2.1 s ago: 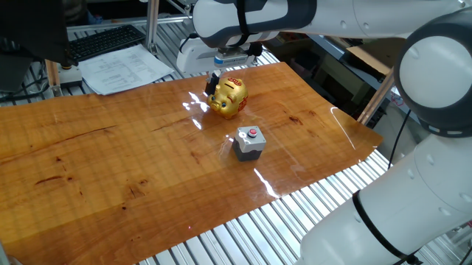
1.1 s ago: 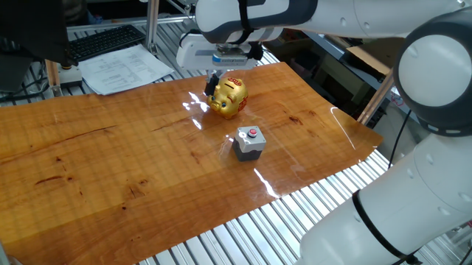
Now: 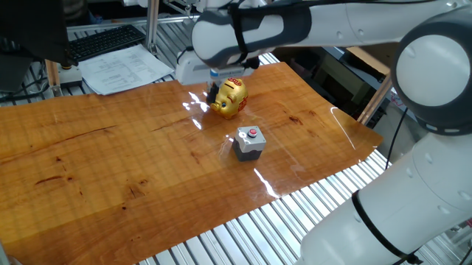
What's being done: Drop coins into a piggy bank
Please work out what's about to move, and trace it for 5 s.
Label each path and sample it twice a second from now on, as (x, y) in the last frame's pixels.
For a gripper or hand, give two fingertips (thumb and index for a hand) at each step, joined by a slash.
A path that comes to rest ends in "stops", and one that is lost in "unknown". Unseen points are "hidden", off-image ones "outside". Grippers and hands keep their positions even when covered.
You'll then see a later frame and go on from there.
robot gripper: (208, 102)/(211, 102) (208, 104)/(211, 104) (208, 105)/(211, 105) (208, 105)/(211, 105) (208, 105)/(211, 105) (209, 107)/(212, 107) (208, 110)/(211, 110) (208, 114)/(211, 113) (207, 118)/(211, 117) (209, 122)/(212, 121) (210, 125)/(214, 124)

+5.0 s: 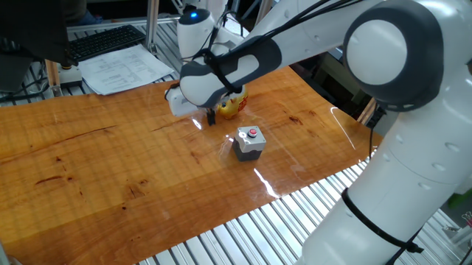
robot gripper: (210, 125)/(214, 124) (212, 129)/(215, 127) (215, 132)/(218, 130) (218, 134)/(221, 131) (220, 135)/(223, 133) (220, 136)/(223, 134) (220, 137)/(224, 135) (221, 138)/(225, 135) (223, 140)/(227, 138) (227, 141)/(230, 139) (230, 142)/(233, 140)

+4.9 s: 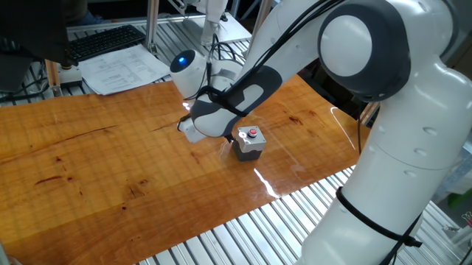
robot gripper: (229, 142)/(233, 140) (231, 142)/(235, 140) (233, 143)/(236, 140) (234, 142)/(237, 139) (232, 143)/(239, 138) (226, 146)/(246, 134) (223, 149)/(249, 132) stops

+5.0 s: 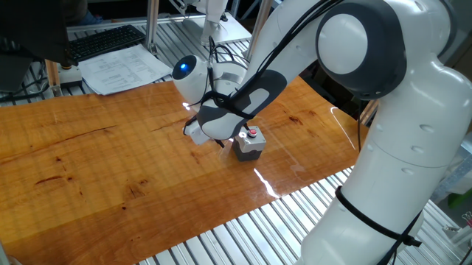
robot gripper: (223, 147)/(249, 130) (230, 142)/(242, 135) (235, 140)/(237, 138) (235, 140)/(237, 138) (235, 140)/(237, 138) (229, 143)/(243, 134) (224, 146)/(249, 131) (223, 147)/(249, 131) (221, 148)/(247, 133) stops

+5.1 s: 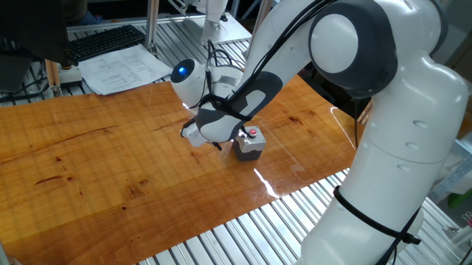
silver coin: (243, 135) (243, 135) (243, 135) (242, 135) (240, 135) hidden hidden hidden (233, 158) stops
robot gripper: (221, 150)/(246, 134) (221, 152)/(246, 136) (221, 152)/(246, 136) (221, 150)/(245, 136) (226, 144)/(240, 136) (229, 139)/(234, 137) (229, 139)/(233, 137) (231, 140)/(234, 137) (235, 141)/(238, 139) (235, 142)/(238, 140) (231, 143)/(235, 142)

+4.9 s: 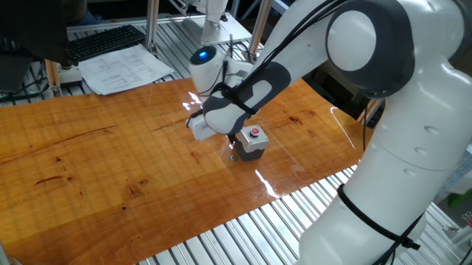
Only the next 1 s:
hand on the right: outside (72, 150)/(86, 155) (195, 163)/(202, 168)

